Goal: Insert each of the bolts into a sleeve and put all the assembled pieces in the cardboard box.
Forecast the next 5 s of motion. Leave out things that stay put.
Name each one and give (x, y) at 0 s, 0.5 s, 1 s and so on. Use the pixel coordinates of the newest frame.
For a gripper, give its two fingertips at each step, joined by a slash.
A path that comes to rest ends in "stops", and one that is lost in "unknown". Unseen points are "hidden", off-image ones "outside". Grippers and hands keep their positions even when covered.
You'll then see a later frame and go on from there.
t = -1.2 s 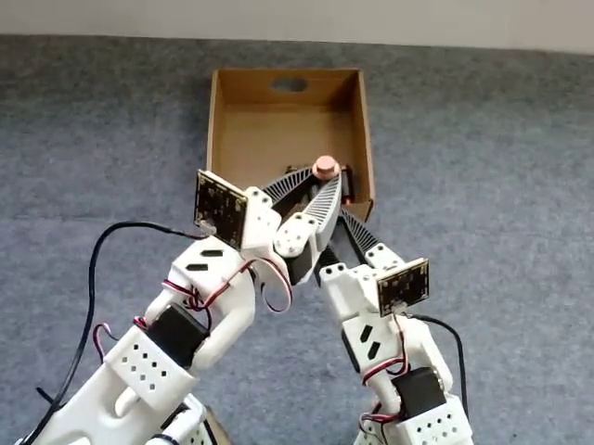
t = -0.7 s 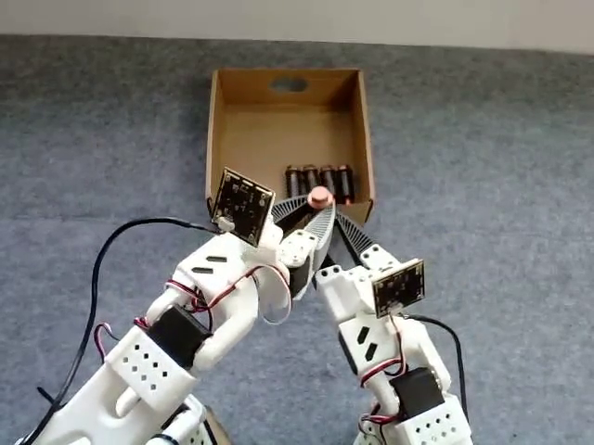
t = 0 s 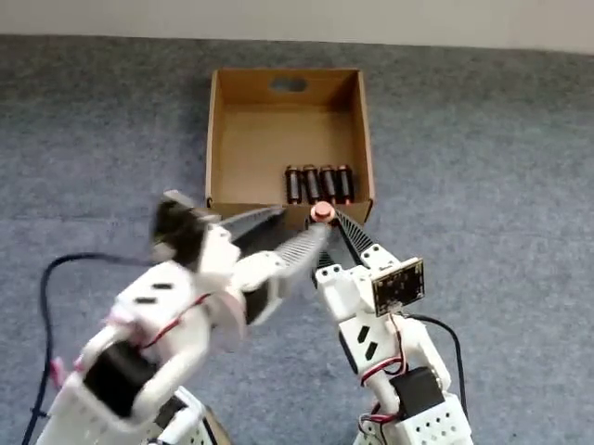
pink bolt: (322, 216) (323, 228) (336, 173) (300, 139) (271, 112) hidden hidden hidden hidden (285, 184) (285, 184)
black sleeve: (322, 227) (323, 240) (335, 187) hidden hidden hidden hidden hidden hidden (284, 181) (284, 181)
left gripper: (283, 210)/(329, 227) (142, 219)/(148, 220) (140, 246)/(147, 247) (142, 252)/(149, 253) (144, 258)/(150, 259) stops
right gripper: (308, 220)/(335, 212) (308, 233)/(337, 226) (315, 176)/(352, 171) (286, 151)/(314, 146) (264, 135)/(284, 131) (268, 153)/(287, 149) (271, 171)/(291, 167) (272, 172)/(295, 168) (271, 147)/(298, 143) (283, 137)/(313, 132) (343, 223)/(363, 220)

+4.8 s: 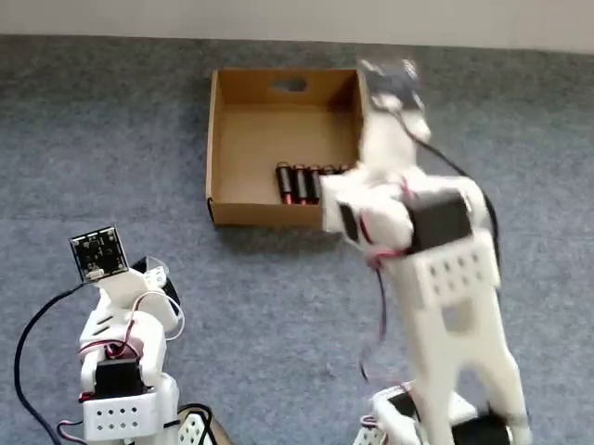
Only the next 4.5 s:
left gripper: (144, 258)/(150, 259) (144, 266)/(151, 266) (147, 301)/(154, 301) (154, 306)/(161, 306) (161, 310)/(168, 311) stops
right gripper: (341, 194)/(368, 189) (346, 268)/(357, 265) (341, 282)/(348, 278) (345, 281)/(352, 277) (350, 279)/(357, 275) (356, 277)/(363, 273) stops

